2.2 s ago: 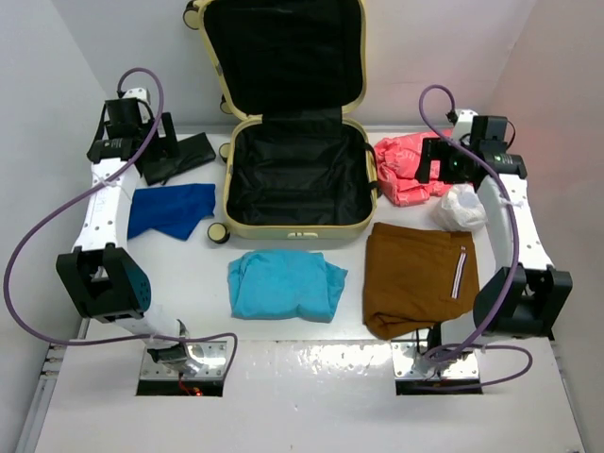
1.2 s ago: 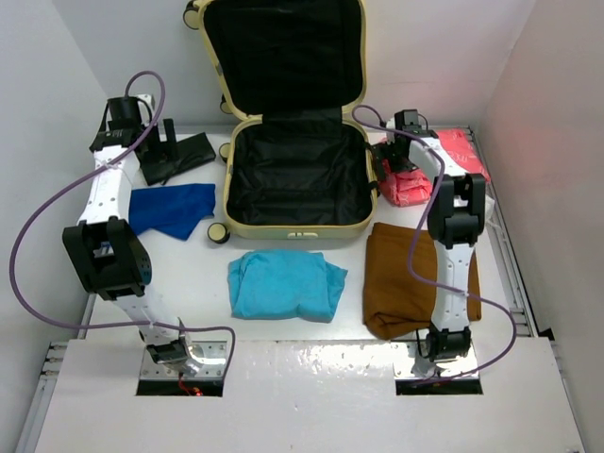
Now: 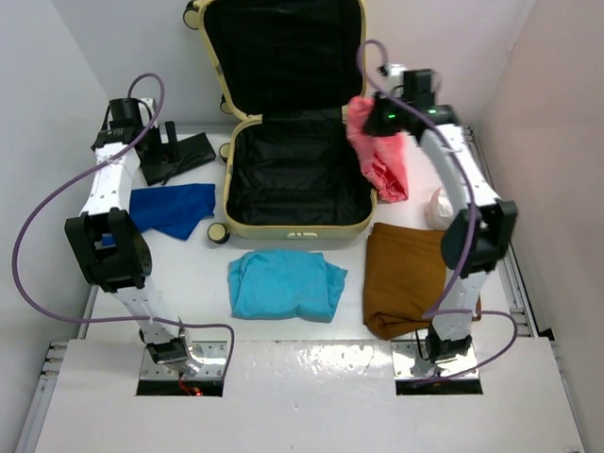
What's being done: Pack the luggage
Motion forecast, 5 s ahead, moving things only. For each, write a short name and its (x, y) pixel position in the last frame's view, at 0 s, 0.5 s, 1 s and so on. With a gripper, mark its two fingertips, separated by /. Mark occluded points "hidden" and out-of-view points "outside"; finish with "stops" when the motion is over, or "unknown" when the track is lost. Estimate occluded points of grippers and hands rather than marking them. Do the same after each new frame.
pink patterned garment: (378, 150) (321, 163) (294, 169) stops
robot's left gripper: (144, 164)/(177, 159) (135, 185)/(165, 176) (134, 186)/(163, 175) (139, 181)/(168, 173) (150, 166)/(181, 164) (147, 164)/(178, 162) (146, 164)/(178, 162) (147, 168)/(179, 167) (148, 168)/(179, 166) stops
robot's right gripper: (364, 129)/(365, 129) (283, 161)/(284, 161) (246, 169)/(252, 167) (292, 127)/(313, 128) (395, 173)/(405, 177) (382, 202)/(397, 207) (379, 195)/(390, 198) (380, 187)/(383, 188) (387, 179)/(388, 179) (382, 180)/(396, 183) (381, 178)/(394, 184)

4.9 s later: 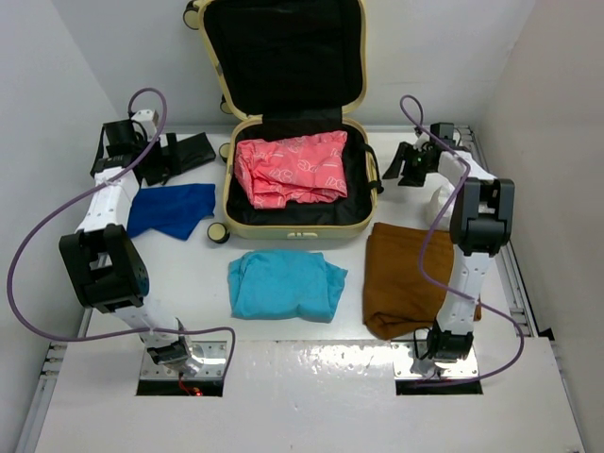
black suitcase strap: (376, 172) (373, 171) (373, 171) (373, 171) (373, 166) (368, 162) (333, 176) stops
robot's left gripper: (151, 167)/(182, 165) (152, 165)/(183, 163) (153, 164)/(184, 163) (153, 164)/(184, 163) (157, 162)/(187, 162) (158, 162)/(188, 162) (160, 162)/(190, 162) (179, 157)/(208, 159) (178, 160)/(208, 162) (177, 165)/(207, 167) (179, 167)/(208, 168)
robot's right gripper: (383, 178)/(397, 184) (373, 185)/(386, 189) (371, 181)/(387, 188) (368, 188)/(373, 189) (377, 181)/(378, 181) (365, 146)/(366, 146) (330, 156)/(346, 159) (424, 161)/(448, 161) (430, 217)/(454, 216) (437, 220)/(442, 220) (425, 192)/(452, 187)

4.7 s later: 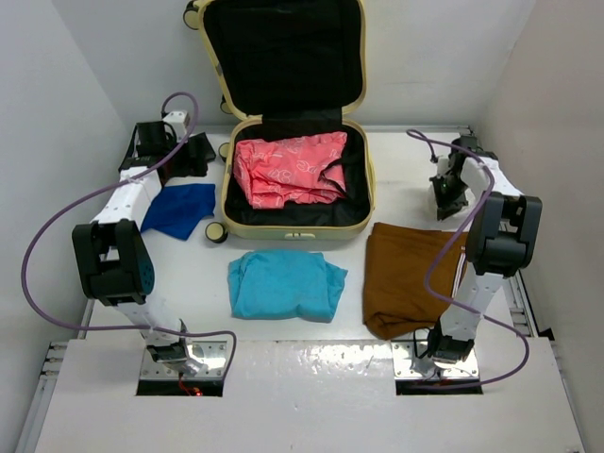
white drawstring bag: (452, 204) (449, 202) (445, 196) (393, 150) (347, 156) (341, 203) (336, 207) stops
robot's left gripper: (177, 165)/(206, 166) (179, 166)/(209, 168) (174, 167)/(204, 168) (173, 166)/(202, 167) (169, 168)/(198, 168) (167, 170)/(196, 169) (167, 171)/(197, 171) (170, 168)/(199, 169) (246, 166)/(268, 181) (311, 218)/(327, 236) (340, 255)/(364, 267)
robot's right gripper: (438, 218)/(441, 218) (427, 187)/(454, 181) (439, 201)/(447, 199) (392, 130)/(397, 128) (327, 162)/(330, 158) (337, 221)/(339, 217) (322, 228)/(331, 210) (336, 195)/(356, 172) (429, 252)/(459, 258) (449, 265)/(478, 273) (461, 270)/(487, 273)

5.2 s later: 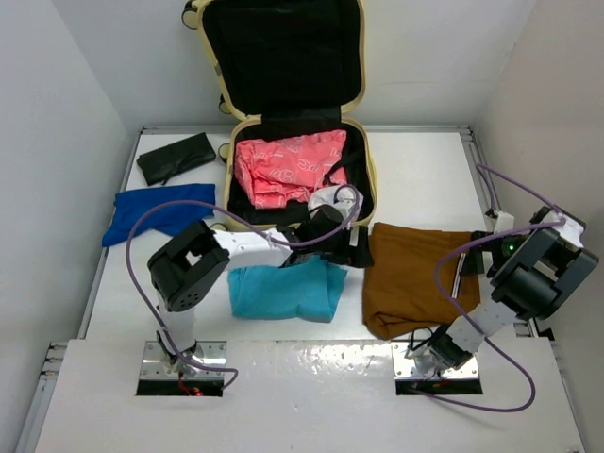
brown folded garment: (420, 278) (420, 278) (420, 278) (420, 278) (422, 276) (423, 265) (383, 212) (336, 156) (293, 160) (288, 171) (289, 171)
robot's left gripper: (348, 256)/(373, 261) (364, 268)/(389, 268) (365, 274)/(390, 272) (371, 275)/(393, 273) (385, 272)/(385, 272) (397, 254)/(398, 254) (345, 184)/(345, 184) (299, 122)/(299, 122) (253, 155)/(253, 155) (250, 162)/(251, 162) (243, 152)/(268, 152)
robot's right gripper: (460, 275)/(485, 276) (461, 276)/(485, 276) (454, 276)/(477, 276) (446, 278)/(468, 281) (458, 274)/(459, 274) (458, 242)/(459, 242) (414, 206)/(415, 206) (369, 144)/(370, 144) (323, 154)/(324, 154) (321, 164)/(325, 164) (322, 164)/(345, 160)

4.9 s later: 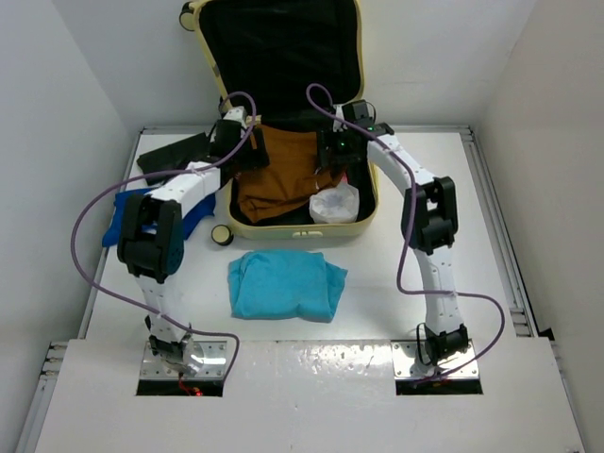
white drawstring bag: (334, 203) (334, 203) (337, 204) (342, 205) (345, 204) stops
turquoise folded shirt: (286, 286) (286, 286) (286, 286) (286, 286) (295, 286) (302, 272) (298, 204) (293, 188) (287, 204) (284, 206) (283, 206)
robot's left gripper: (242, 160)/(267, 156) (250, 178)/(264, 206) (275, 239)/(278, 265) (289, 250)/(287, 280) (296, 258)/(291, 286) (299, 270)/(299, 271) (302, 159)/(302, 160) (281, 207)/(281, 208) (285, 223)/(285, 224) (281, 222)/(284, 227) (260, 116)/(279, 145)
robot's right gripper: (318, 165)/(340, 162) (360, 154)/(376, 148) (332, 218)/(339, 212) (353, 219)/(366, 211) (358, 175)/(381, 165) (370, 172)/(395, 163) (374, 178)/(398, 170) (374, 178)/(399, 170) (374, 179)/(398, 172) (372, 182)/(395, 174) (367, 183)/(390, 174)

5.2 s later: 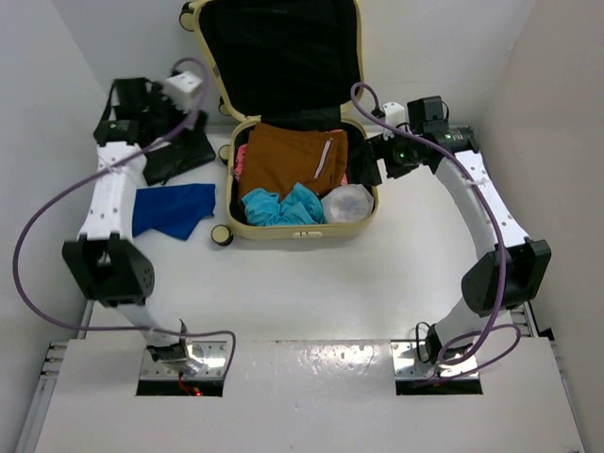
dark blue cloth: (160, 211) (160, 211) (160, 209) (190, 172) (280, 145) (301, 167) (284, 191) stops
robot's left gripper: (176, 120)/(204, 139) (150, 196)/(179, 193) (153, 206)/(176, 200) (181, 191)/(181, 191) (294, 102)/(294, 103) (279, 183)/(280, 183) (249, 181)/(263, 189) (181, 145)/(197, 157) (174, 161)/(186, 175) (172, 157)/(182, 170) (184, 159)/(184, 159)
robot's right gripper: (363, 180)/(386, 170) (362, 182)/(386, 171) (364, 183)/(389, 172) (365, 183)/(390, 171) (372, 178)/(398, 168) (373, 178)/(399, 168) (371, 177)/(397, 167) (368, 176)/(393, 166) stops

